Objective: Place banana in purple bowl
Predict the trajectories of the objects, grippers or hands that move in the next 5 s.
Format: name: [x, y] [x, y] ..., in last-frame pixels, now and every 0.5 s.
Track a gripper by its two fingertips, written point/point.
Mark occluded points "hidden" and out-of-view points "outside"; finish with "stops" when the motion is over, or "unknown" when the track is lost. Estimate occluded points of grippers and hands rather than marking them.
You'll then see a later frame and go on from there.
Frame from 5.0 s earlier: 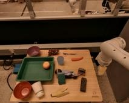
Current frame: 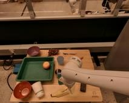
robot's right gripper: [72, 93]/[59, 80] [70, 93]/[57, 81] [69, 93]/[57, 82] [69, 93]/[57, 83] [69, 94]/[57, 84] [68, 94]/[58, 85] [65, 91]/[61, 88] [65, 87]/[63, 85] [69, 92]/[60, 83] [68, 93]/[58, 82] [67, 93]/[59, 80]

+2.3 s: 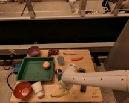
green and blue sponge: [62, 79] [62, 79] [62, 79] [62, 79] [62, 79] [62, 79] [61, 78] [61, 78] [61, 77] [60, 79] [60, 82]
robot's right gripper: [69, 94]/[57, 84] [66, 92]/[59, 86] [64, 87]/[63, 86] [67, 90]/[61, 84] [69, 93]/[58, 82] [68, 93]/[59, 81] [67, 93]/[60, 80] [67, 94]/[58, 81] [68, 95]/[58, 83] [65, 96]/[56, 85] [63, 93]/[59, 90]

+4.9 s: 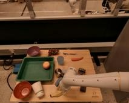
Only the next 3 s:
yellow banana: [59, 93] [61, 92] [62, 90] [62, 86] [62, 82] [63, 78] [64, 75]
green and blue sponge: [59, 82] [60, 84] [60, 84] [61, 81] stops
robot's right gripper: [62, 94]/[58, 89] [63, 91]/[63, 90] [63, 88]/[63, 87] [64, 84]/[63, 83] [65, 80]/[64, 79] [66, 76]/[65, 75] [66, 74]/[66, 73]

